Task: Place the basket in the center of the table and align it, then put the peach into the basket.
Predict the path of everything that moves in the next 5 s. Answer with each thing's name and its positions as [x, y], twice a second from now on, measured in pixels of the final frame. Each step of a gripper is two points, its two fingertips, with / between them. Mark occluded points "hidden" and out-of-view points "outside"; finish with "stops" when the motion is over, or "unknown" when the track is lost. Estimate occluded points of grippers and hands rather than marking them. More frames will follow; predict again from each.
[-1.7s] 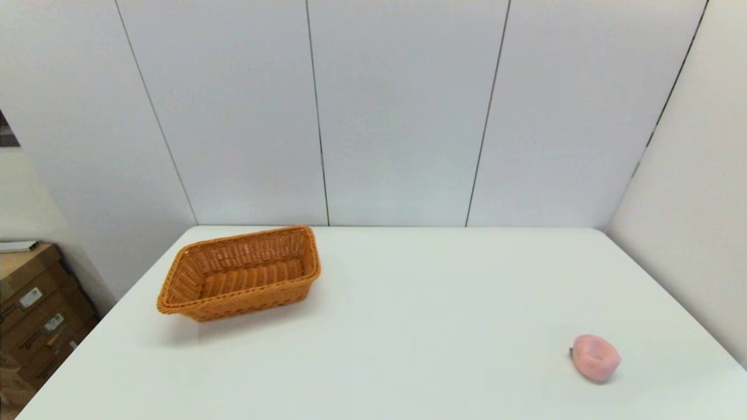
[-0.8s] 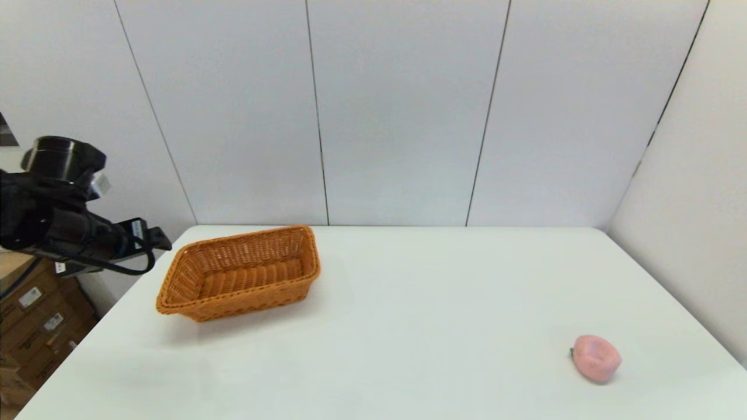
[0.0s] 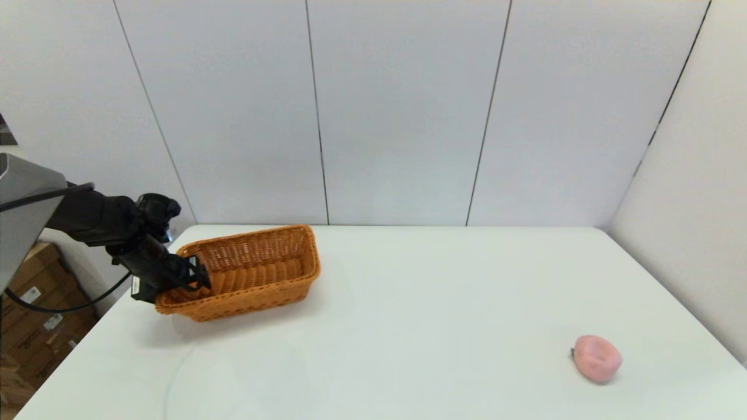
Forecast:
brown wicker basket: [240, 273] [251, 270] [289, 273] [333, 277] [377, 281] [412, 304] [414, 309] stops
robot's left gripper: [163, 305]/[207, 290] [185, 292]/[194, 289] [195, 290]/[201, 287] [223, 287]/[229, 284] [300, 283]/[305, 280] [338, 300]/[344, 298] [326, 316]/[348, 309] [281, 264]/[319, 255] [122, 241]/[189, 233] outside/[28, 369] outside

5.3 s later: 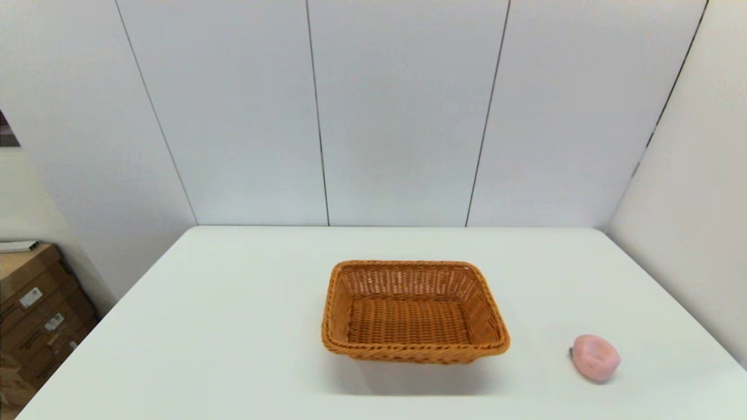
pink peach: [595, 358] [595, 358] [595, 358] [595, 358] [595, 358] [596, 358] [599, 355] [548, 325] [497, 294] [456, 289] [436, 300]
robot's right gripper: outside outside outside [680, 379]/outside [593, 338]/[657, 348] [580, 346]/[620, 353] [599, 347]/[601, 347] [578, 294]/[580, 294] [500, 273]/[502, 273] [440, 280]/[450, 277] [440, 279]/[474, 272]

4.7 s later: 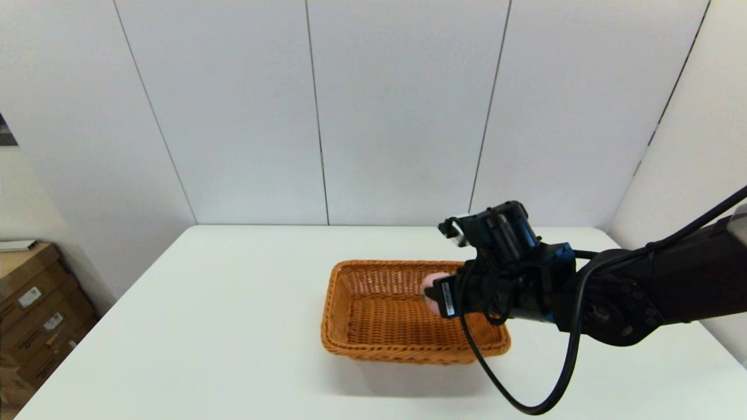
pink peach: [441, 294] [432, 304] [423, 315] stops
robot's right gripper: [431, 284]/[454, 277] [473, 260]/[513, 259] [579, 247]/[630, 257] [594, 256]/[650, 267] [649, 298]/[712, 303] [744, 398]/outside outside stops

